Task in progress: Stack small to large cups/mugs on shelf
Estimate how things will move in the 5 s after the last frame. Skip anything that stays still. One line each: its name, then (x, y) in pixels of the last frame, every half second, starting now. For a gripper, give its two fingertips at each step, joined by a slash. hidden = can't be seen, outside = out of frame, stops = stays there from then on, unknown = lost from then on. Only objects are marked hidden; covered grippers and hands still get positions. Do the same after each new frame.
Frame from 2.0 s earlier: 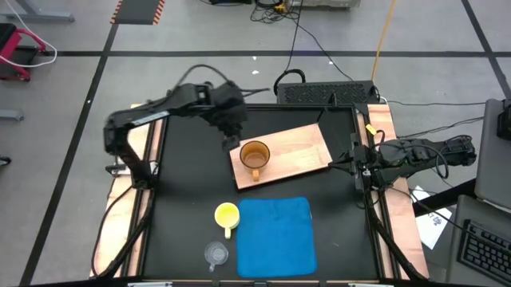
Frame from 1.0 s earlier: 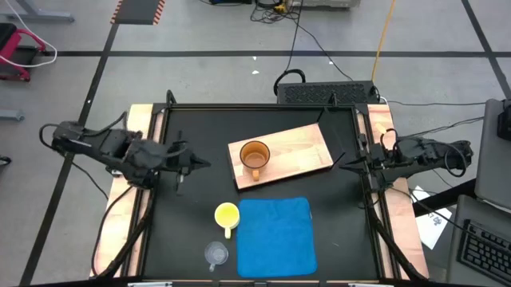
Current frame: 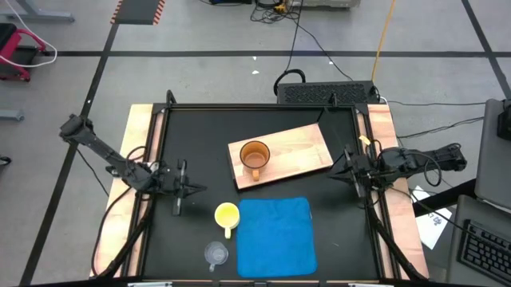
left gripper: (207, 189)/(207, 187) (205, 191)/(205, 190) (205, 191)/(205, 190) (205, 192)/(205, 190) (205, 193)/(205, 191) (205, 194)/(205, 192) (205, 194)/(205, 192) (205, 194)/(205, 193) (207, 196)/(207, 194) (210, 198)/(210, 195) (217, 204)/(220, 196)

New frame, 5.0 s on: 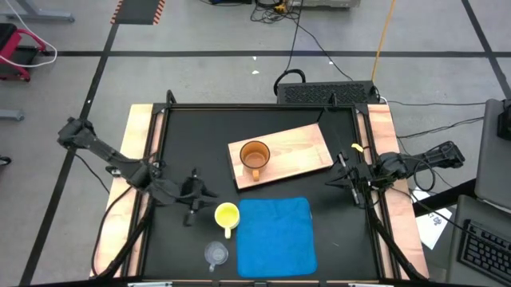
yellow mug: (227, 218) (227, 218) (227, 218) (226, 217) (226, 217) (223, 219) (225, 218) (221, 211) (220, 208) (220, 207) (221, 203)
left gripper: (217, 204)/(220, 196) (218, 209)/(223, 203) (217, 213)/(224, 208) (217, 214)/(225, 209) (217, 214)/(225, 210) (217, 211)/(223, 208) (220, 208)/(225, 206) (218, 199)/(223, 197) (216, 195)/(221, 194) (216, 194)/(219, 192) (216, 190)/(219, 188)

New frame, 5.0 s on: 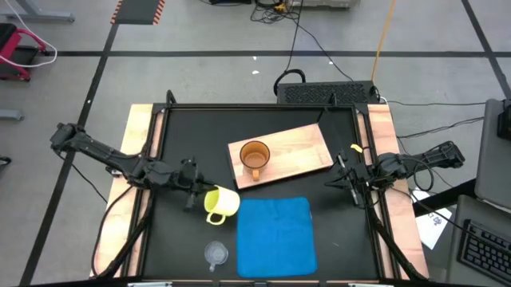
yellow mug: (221, 203) (234, 189) (251, 165) (269, 143) (276, 142) (283, 140) (287, 138) (289, 140) (288, 144) (286, 149) (288, 154)
left gripper: (216, 190)/(219, 188) (229, 175)/(232, 173) (247, 150)/(250, 148) (266, 130)/(269, 128) (273, 129)/(277, 128) (281, 128)/(285, 127) (285, 126)/(289, 125) (287, 128)/(291, 127) (286, 133)/(290, 132) (284, 139)/(288, 138) (284, 145)/(288, 143)

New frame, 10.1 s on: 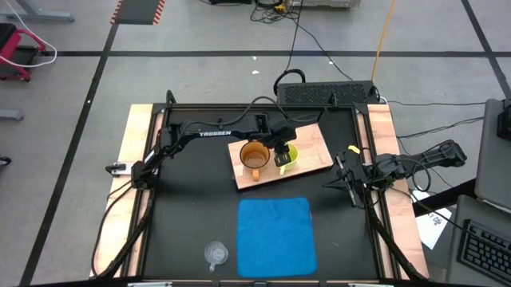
left gripper: (282, 155)/(290, 147) (285, 151)/(291, 143) (285, 149)/(290, 140) (277, 146)/(281, 136) (263, 139)/(266, 128) (246, 132)/(246, 121) (238, 141)/(238, 131) (229, 150)/(229, 140) (223, 159)/(223, 150) (216, 167)/(217, 160) (210, 176)/(211, 171)

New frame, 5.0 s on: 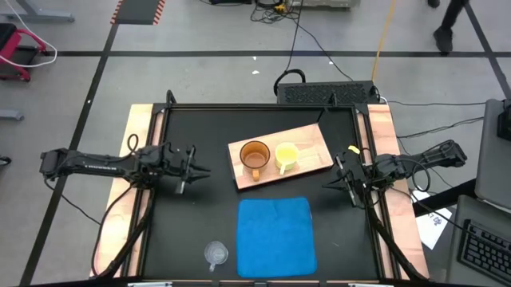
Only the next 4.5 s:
left gripper: (210, 176)/(211, 171) (211, 177)/(211, 175) (211, 177)/(211, 175) (201, 192)/(202, 189) (196, 201)/(197, 199) (195, 203)/(196, 200) (196, 205)/(200, 199) (198, 212)/(205, 205) (196, 221)/(204, 214) (192, 230)/(200, 223)

